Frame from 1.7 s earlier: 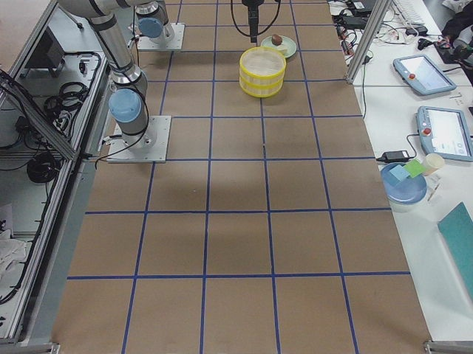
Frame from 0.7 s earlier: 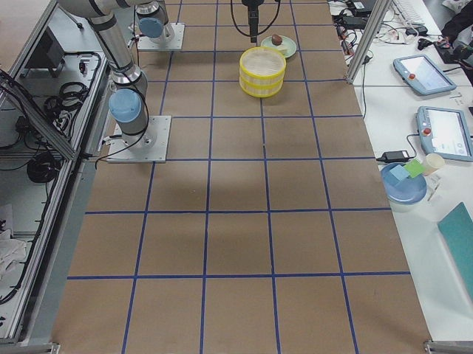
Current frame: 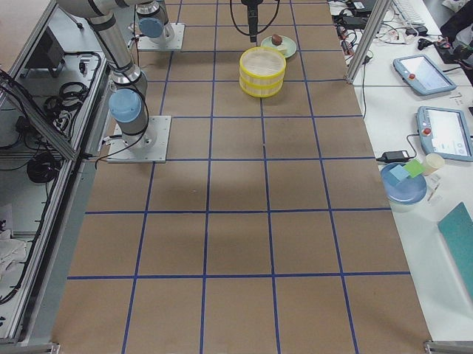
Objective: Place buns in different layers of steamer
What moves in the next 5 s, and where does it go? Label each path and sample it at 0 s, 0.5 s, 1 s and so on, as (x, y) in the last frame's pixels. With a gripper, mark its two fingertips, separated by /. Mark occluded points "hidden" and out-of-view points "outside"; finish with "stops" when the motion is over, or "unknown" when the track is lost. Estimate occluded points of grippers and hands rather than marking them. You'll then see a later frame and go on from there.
yellow steamer layer: (262, 66) (262, 66) (262, 66) (262, 66) (262, 66) (262, 66) (261, 64) (259, 61) (250, 48) (244, 40) (243, 38)
robot's left gripper: outside outside outside (274, 3)/(278, 11) (281, 22)/(285, 29) (279, 36)/(283, 43) (280, 42)/(285, 49) (280, 46)/(285, 53) (280, 50)/(284, 55) (284, 47)/(285, 49) (285, 42)/(285, 43)
robot's right gripper: (253, 29)/(254, 42) (253, 29)/(254, 42) (253, 29)/(254, 42) (260, 42)/(261, 56) (269, 66)/(272, 79) (267, 77)/(269, 88) (267, 82)/(267, 84) (263, 74)/(263, 75) (251, 63)/(251, 65) (244, 53)/(244, 55) (244, 53)/(244, 54)

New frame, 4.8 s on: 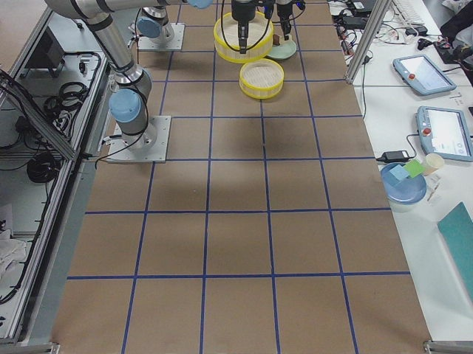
yellow steamer layer: (243, 38) (243, 38) (243, 38) (243, 38) (244, 38) (247, 40) (258, 48) (269, 55) (268, 60) (266, 65) (264, 68)
white bun: (286, 38) (279, 48) (272, 59) (270, 70) (270, 74) (270, 74) hidden hidden hidden hidden hidden
robot's left gripper: (286, 42)/(286, 42) (282, 48)/(282, 48) (272, 61)/(272, 62) (267, 63)/(267, 67) (270, 52)/(270, 61) (277, 38)/(277, 48) (280, 28)/(279, 38) (281, 23)/(279, 33) (279, 30)/(276, 39) (281, 33)/(275, 43) (283, 35)/(276, 44)
robot's right gripper: (244, 53)/(244, 54) (244, 53)/(244, 54) (244, 53)/(244, 54) (244, 53)/(244, 54) (244, 53)/(244, 54) (246, 55)/(246, 56) (265, 62)/(265, 63) (274, 70)/(274, 71) (273, 78)/(273, 79) (270, 81)/(271, 82) (269, 81)/(269, 82)

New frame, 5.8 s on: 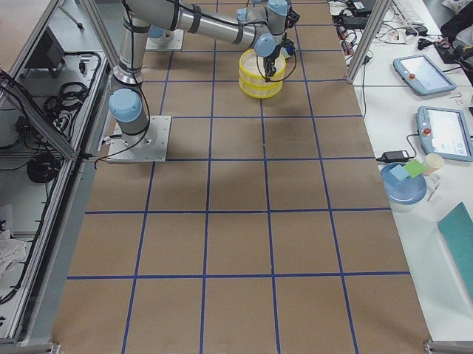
brown bun: hidden hidden hidden (284, 31) (279, 37) (276, 47) (274, 58) (273, 67) stops
robot's left gripper: (281, 40)/(275, 47) (280, 43)/(278, 45) (283, 38)/(282, 40) (285, 35)/(285, 36) (281, 39)/(281, 40) (273, 51)/(273, 52) (268, 50)/(269, 55) (268, 42)/(269, 49) (269, 23)/(270, 30) (268, 1)/(269, 7) outside
robot's right gripper: (267, 82)/(268, 83) (268, 74)/(271, 82) (262, 46)/(265, 58) (254, 27)/(256, 40) (252, 28)/(254, 40) stops

